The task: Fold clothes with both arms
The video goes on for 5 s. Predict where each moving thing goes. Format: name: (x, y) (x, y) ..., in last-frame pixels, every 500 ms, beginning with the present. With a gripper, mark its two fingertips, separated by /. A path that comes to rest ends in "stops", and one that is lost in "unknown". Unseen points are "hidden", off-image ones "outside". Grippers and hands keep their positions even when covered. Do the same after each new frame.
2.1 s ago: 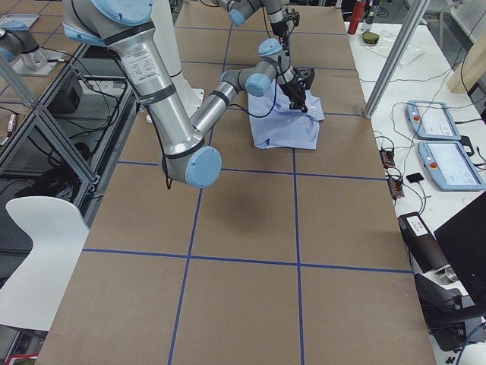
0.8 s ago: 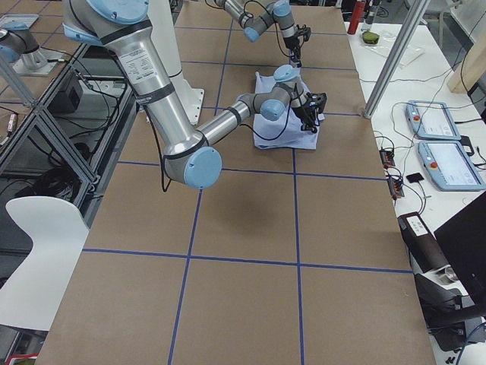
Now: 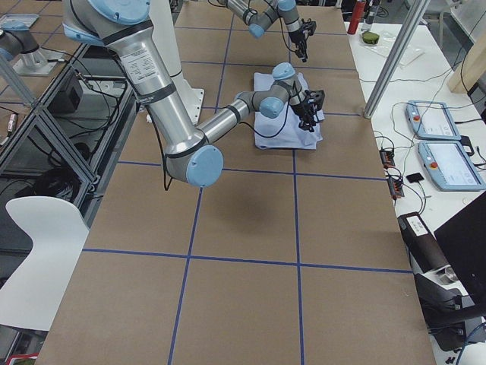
light blue shirt: (287, 112) (287, 112) (287, 112) (287, 112) (287, 112) (287, 112) (287, 112) (291, 108) (295, 104) (299, 100) (301, 99)
robot's left gripper: (306, 60)/(305, 62) (300, 52)/(295, 59) (275, 57)/(270, 62) (260, 69)/(257, 74) (257, 75)/(254, 78) (257, 76)/(254, 79) (257, 78)/(255, 80) (260, 76)/(260, 76) (281, 64)/(281, 64) (313, 64)/(313, 64) (331, 69)/(331, 69)
robot's right gripper: (314, 127)/(312, 132) (312, 116)/(309, 130) (312, 113)/(309, 129) (312, 113)/(309, 129) (311, 112)/(309, 128) (311, 112)/(309, 128) (311, 112)/(309, 128) (311, 112)/(308, 128) (310, 112)/(308, 128) (309, 111)/(306, 127) (307, 108)/(304, 124)

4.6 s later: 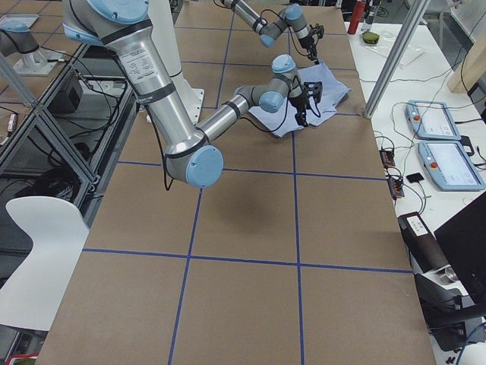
robot's left gripper: (317, 65)/(317, 65) (332, 68)/(332, 68) (329, 55)/(327, 61) (324, 49)/(320, 57) (322, 49)/(318, 56) (320, 49)/(316, 56) (320, 49)/(315, 56) (320, 48)/(315, 56) (319, 48)/(315, 56) (319, 48)/(315, 56) (315, 48)/(312, 53)
robot's right gripper: (309, 110)/(306, 126) (307, 108)/(304, 124) (303, 108)/(297, 123) (291, 112)/(281, 125) (278, 116)/(267, 127) (273, 118)/(263, 129) (275, 121)/(265, 132) (278, 120)/(268, 131) (278, 121)/(269, 130) (275, 123)/(273, 126) (275, 118)/(274, 118)

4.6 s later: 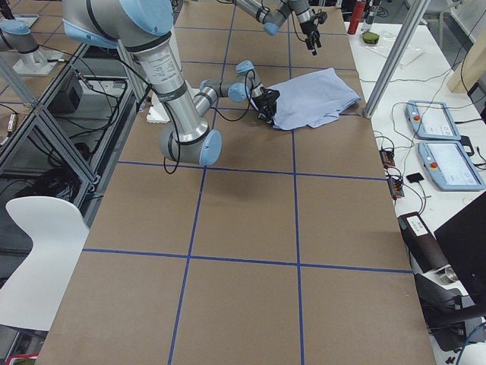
light blue shirt: (305, 98) (306, 98) (308, 97) (309, 97) (309, 97) (309, 97) (305, 97) (297, 99) (288, 101) (281, 104) (274, 106)
robot's left gripper: (319, 48)/(315, 56) (311, 49)/(308, 54) (282, 57)/(280, 60) (261, 73)/(263, 74) (252, 84)/(255, 85) (250, 90)/(252, 92) (252, 92)/(253, 92) (251, 89)/(251, 89) (244, 74)/(244, 74) (236, 54)/(236, 54) (252, 58)/(252, 58)
robot's right gripper: (275, 124)/(274, 125) (275, 116)/(274, 117) (275, 111)/(275, 111) (276, 109)/(275, 109) (276, 108)/(275, 109) (276, 108)/(275, 109) (276, 109)/(275, 109) (274, 111)/(274, 111) (253, 96)/(252, 97) (233, 83)/(233, 83) (250, 87)/(249, 88)

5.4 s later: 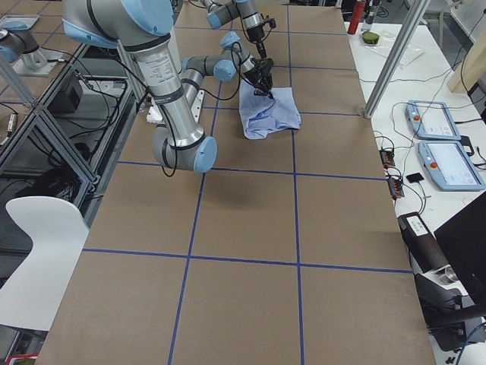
robot's left gripper: (266, 66)/(266, 66) (276, 74)/(276, 74) (283, 84)/(283, 84) (286, 87)/(286, 87) (287, 87)/(287, 88) (291, 73)/(289, 78) (278, 73)/(274, 78) (265, 80)/(258, 82) (263, 86)/(253, 86) (260, 87)/(255, 87) (255, 87)/(255, 87)
robot's right gripper: (272, 97)/(272, 98) (281, 107)/(280, 107) (286, 115)/(286, 115) (287, 116)/(286, 117) (288, 113)/(286, 116) (294, 98)/(288, 109) stops

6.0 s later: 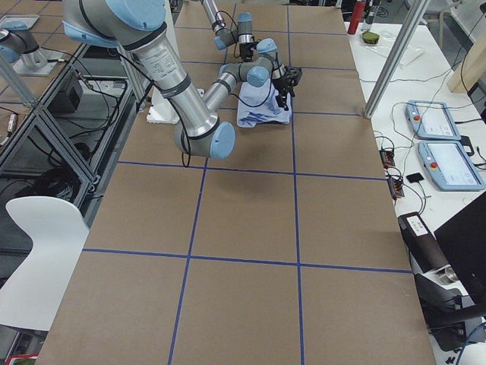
robot's left gripper: (249, 81)/(248, 81) (261, 70)/(254, 71) (267, 69)/(260, 72) (276, 62)/(268, 66) (287, 46)/(277, 50) (289, 39)/(279, 44) (291, 33)/(281, 39) (299, 5)/(290, 13) outside outside outside
robot's right gripper: (293, 98)/(287, 110) (293, 97)/(287, 110) (284, 94)/(279, 107) (266, 94)/(265, 106) (274, 98)/(275, 108) (296, 98)/(297, 108) (313, 87)/(313, 98) (314, 108)/(316, 121) (308, 154)/(315, 171) (276, 206)/(281, 230) (258, 225)/(258, 252)

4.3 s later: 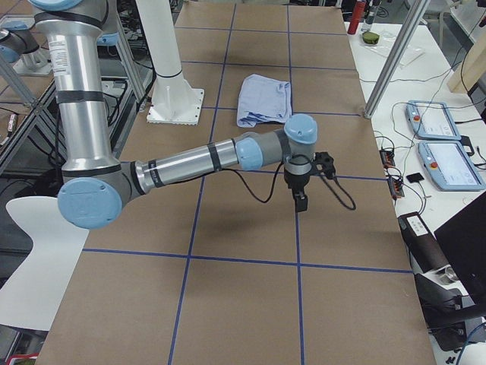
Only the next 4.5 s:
robot's right gripper: (292, 187)/(300, 208) (264, 219)/(266, 245) (247, 233)/(244, 261) (243, 237)/(240, 264) (244, 239)/(241, 266) (241, 244)/(239, 272) (243, 243)/(240, 271) (244, 242)/(242, 270) stops

